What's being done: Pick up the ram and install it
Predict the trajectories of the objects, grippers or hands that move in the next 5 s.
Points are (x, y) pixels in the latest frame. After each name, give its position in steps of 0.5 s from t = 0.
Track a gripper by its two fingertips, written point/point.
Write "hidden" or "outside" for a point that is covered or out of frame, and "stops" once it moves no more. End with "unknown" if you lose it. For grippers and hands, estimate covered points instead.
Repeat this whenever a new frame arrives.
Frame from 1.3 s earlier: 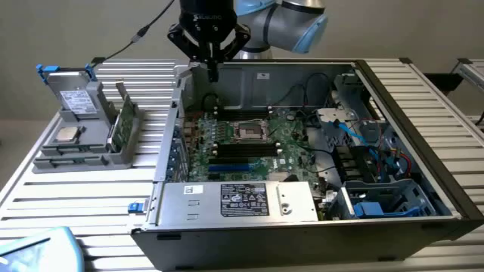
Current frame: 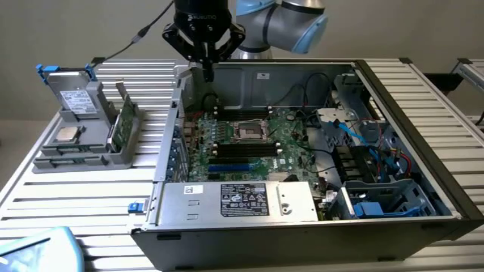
gripper: (209, 78)/(209, 78) (195, 78)/(195, 78) (183, 78)/(182, 78) (170, 79)/(170, 79) (158, 80)/(157, 80) (145, 81)/(145, 81) (132, 82)/(132, 82) (119, 83)/(119, 83) (106, 84)/(106, 84) (93, 84)/(93, 84) (80, 85)/(80, 85)

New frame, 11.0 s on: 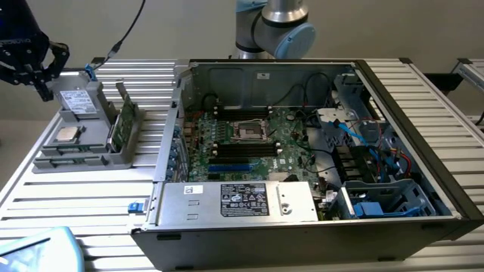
gripper: (48, 96)/(48, 96) (48, 97)/(48, 98) (48, 99)/(48, 99) (49, 100)/(48, 100) (49, 102)/(49, 102) (50, 103)/(49, 103) stops

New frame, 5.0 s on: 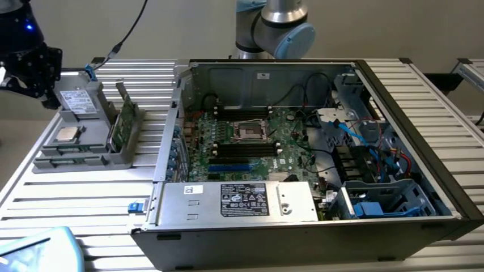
gripper: (52, 105)/(52, 106) (52, 106)/(52, 106) (52, 106)/(51, 106) (52, 105)/(50, 109) (50, 104)/(46, 111) (49, 108)/(45, 115) (51, 113)/(47, 121) (52, 119)/(48, 126) (50, 126)/(46, 134) (51, 129)/(47, 138) (58, 129)/(55, 138)

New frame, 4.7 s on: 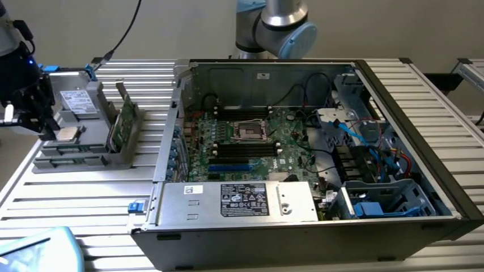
gripper: (54, 130)/(50, 138) (59, 130)/(56, 138) (61, 133)/(58, 141) (64, 136)/(60, 144) (65, 139)/(63, 147) (67, 142)/(64, 150) (69, 145)/(66, 153) (70, 148)/(67, 156) (71, 150)/(69, 158) (73, 152)/(70, 160) (74, 153)/(72, 161)

